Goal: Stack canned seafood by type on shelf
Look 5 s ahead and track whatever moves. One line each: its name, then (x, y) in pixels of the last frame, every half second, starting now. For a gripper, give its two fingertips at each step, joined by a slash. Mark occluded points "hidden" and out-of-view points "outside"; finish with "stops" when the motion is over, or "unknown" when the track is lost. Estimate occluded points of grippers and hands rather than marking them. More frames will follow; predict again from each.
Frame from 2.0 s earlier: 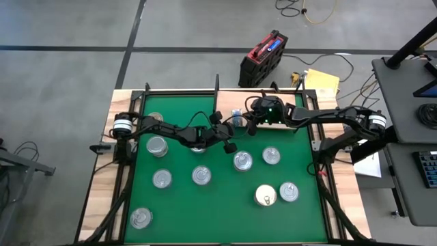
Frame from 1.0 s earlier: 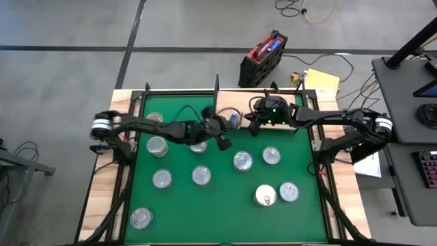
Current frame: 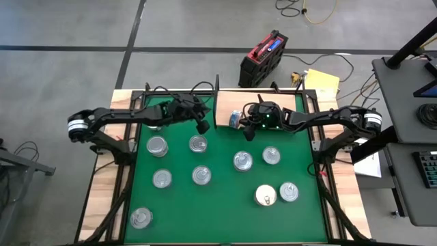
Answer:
blue-labeled seafood can: (236, 120) (236, 119) (231, 116) (229, 110) stops
robot's left gripper: (211, 110)/(211, 110) (215, 113)/(215, 113) (217, 114)/(217, 114) (216, 114)/(216, 114) (211, 111)/(211, 111) (215, 107)/(215, 107) (219, 107)/(219, 107) (222, 111)/(222, 111) (221, 114)/(221, 114) stops
robot's right gripper: (239, 121)/(239, 121) (238, 120)/(238, 120) (233, 114)/(233, 114) (232, 110)/(232, 110) (233, 109)/(233, 109) (234, 111)/(234, 111) (234, 110)/(234, 110) (232, 108)/(232, 108) (230, 108)/(230, 108) stops

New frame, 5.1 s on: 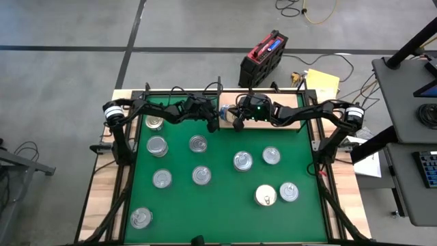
robot's left gripper: (221, 113)/(221, 113) (221, 115)/(221, 117) (214, 115)/(215, 117) (211, 111)/(213, 113) (205, 117)/(207, 119) (200, 115)/(202, 117) (202, 125)/(203, 128) (199, 132)/(201, 135) (195, 128)/(197, 131) stops
robot's right gripper: (228, 110)/(228, 110) (228, 110)/(228, 110) (233, 107)/(233, 107) (248, 116)/(248, 116) (263, 131)/(263, 131) (279, 134)/(279, 134) (266, 132)/(266, 132) (240, 114)/(240, 114) (228, 113)/(228, 113) (238, 109)/(238, 109) (233, 110)/(233, 110)

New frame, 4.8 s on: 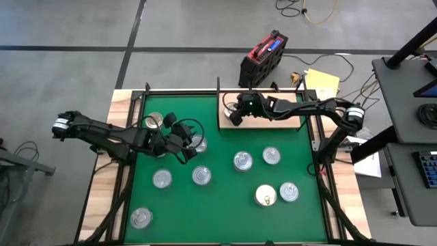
blue-labeled seafood can: (232, 111) (240, 110) (248, 109) (257, 107) stops
robot's left gripper: (195, 127)/(197, 130) (195, 127)/(197, 130) (195, 127)/(197, 130) (194, 127)/(196, 130) (195, 128)/(196, 131) (195, 152)/(196, 156) (193, 173)/(193, 176) (197, 178)/(197, 178) (198, 179)/(198, 179) (197, 183)/(197, 183) (195, 185)/(195, 185)
robot's right gripper: (233, 106)/(233, 106) (236, 111)/(236, 111) (249, 108)/(249, 108) (259, 105)/(259, 105) (258, 100)/(258, 100) (256, 133)/(256, 133) (253, 148)/(253, 148) (251, 159)/(251, 159) (248, 164)/(248, 164) (234, 171)/(235, 166) (222, 174)/(224, 166)

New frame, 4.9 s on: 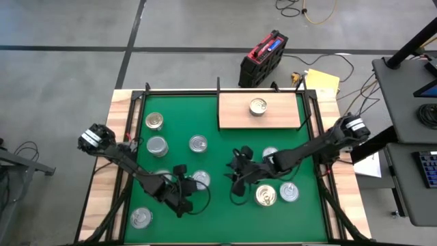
pink-labeled seafood can: (200, 180) (198, 182) (197, 184) (197, 188) (202, 191) (204, 196) (203, 202) (203, 207) (206, 201) (209, 198) (209, 198)
robot's left gripper: (196, 185)/(196, 185) (193, 188)/(193, 188) (194, 189)/(194, 189) (195, 191)/(195, 191) (198, 191)/(198, 191) (203, 192)/(203, 192) (198, 196)/(198, 196) (199, 207)/(199, 207) (203, 200)/(203, 200) (204, 195)/(204, 195) (206, 194)/(206, 194)
robot's right gripper: (224, 174)/(226, 166) (218, 173)/(220, 164) (213, 175)/(216, 167) (212, 176)/(214, 168) (213, 183)/(216, 174) (216, 188)/(218, 180) (219, 196)/(217, 187) (216, 204)/(212, 190) (216, 204)/(214, 189) (227, 202)/(224, 190) (219, 202)/(212, 189)

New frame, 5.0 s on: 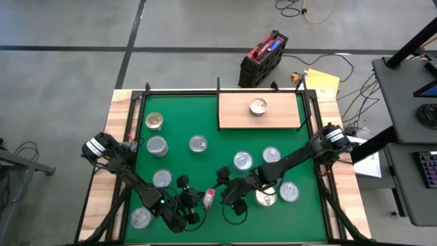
pink-labeled seafood can: (209, 198) (209, 200) (209, 200) (210, 199) (216, 193) (225, 187) (234, 166) (239, 164) (241, 159) (242, 153) (244, 156)
robot's left gripper: (206, 194)/(206, 194) (208, 196)/(208, 196) (207, 195)/(207, 195) (205, 190)/(205, 190) (203, 180)/(203, 180) (203, 181)/(203, 181) (219, 184)/(219, 184) (225, 177)/(225, 177) (219, 155)/(219, 155) (229, 151)/(229, 156) (239, 151)/(239, 163)
robot's right gripper: (219, 202)/(212, 189) (213, 202)/(206, 190) (212, 201)/(207, 194) (215, 199)/(211, 193) (222, 192)/(219, 186) (232, 184)/(229, 178) (240, 167)/(239, 160) (245, 165)/(246, 159) (246, 161)/(247, 155) (246, 153)/(247, 147) (248, 156)/(248, 150)

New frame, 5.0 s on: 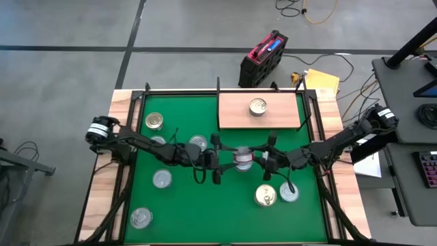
pink-labeled seafood can: (244, 156) (244, 157) (244, 156) (240, 149) (236, 135) (237, 132) (239, 128) (238, 126) (237, 125) (237, 123) (237, 121)
robot's left gripper: (239, 151)/(239, 163) (243, 155)/(243, 162) (243, 154)/(243, 161) (239, 147)/(240, 153) (237, 134)/(238, 139) (239, 128)/(240, 133) (239, 126)/(240, 131) (240, 125)/(240, 130) (239, 124)/(239, 129) (238, 121)/(239, 126) (240, 120)/(241, 128)
robot's right gripper: (248, 156)/(248, 150) (248, 158)/(248, 152) (248, 160)/(249, 150) (252, 160)/(254, 145) (257, 157)/(259, 143) stops

